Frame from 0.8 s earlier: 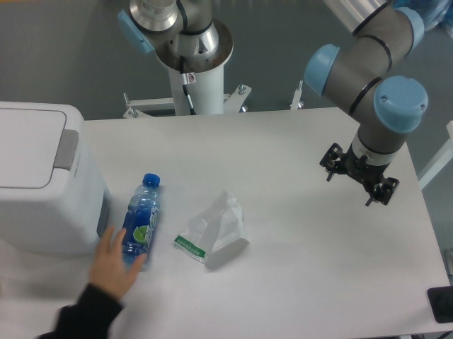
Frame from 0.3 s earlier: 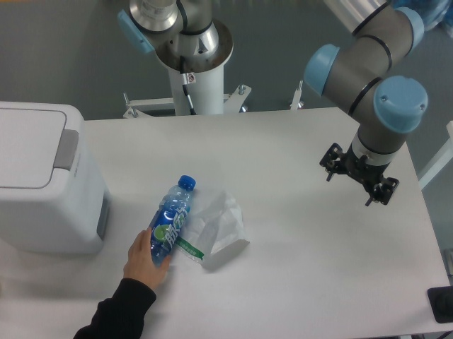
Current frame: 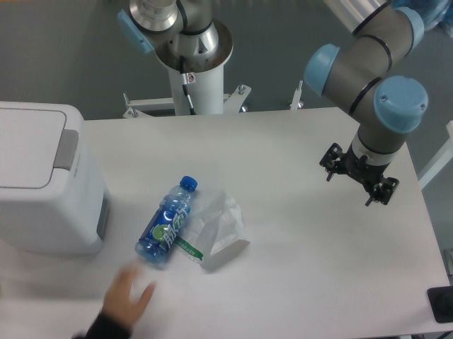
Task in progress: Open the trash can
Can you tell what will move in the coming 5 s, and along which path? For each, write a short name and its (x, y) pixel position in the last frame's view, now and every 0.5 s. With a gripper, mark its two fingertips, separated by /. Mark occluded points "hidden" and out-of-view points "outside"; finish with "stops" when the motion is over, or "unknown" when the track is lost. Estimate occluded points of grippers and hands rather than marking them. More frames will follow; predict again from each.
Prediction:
gripper: (366, 202)/(330, 179) (365, 201)/(329, 179) (341, 193)/(300, 178) (274, 200)/(230, 188) (222, 205)/(170, 192) (185, 182)/(132, 172) (133, 171)/(81, 158) (127, 165)/(75, 150) (127, 168)/(76, 154) (126, 167)/(74, 154) (123, 166)/(71, 152)

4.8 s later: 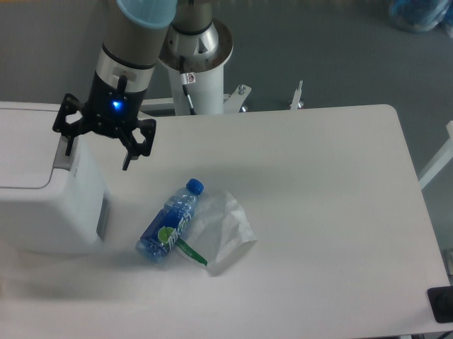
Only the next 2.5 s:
gripper: (122, 166)/(70, 152) (123, 167)/(72, 154) (123, 168)/(72, 155) (124, 170)/(73, 157) (128, 171)/(75, 157) (229, 192)/(179, 184)

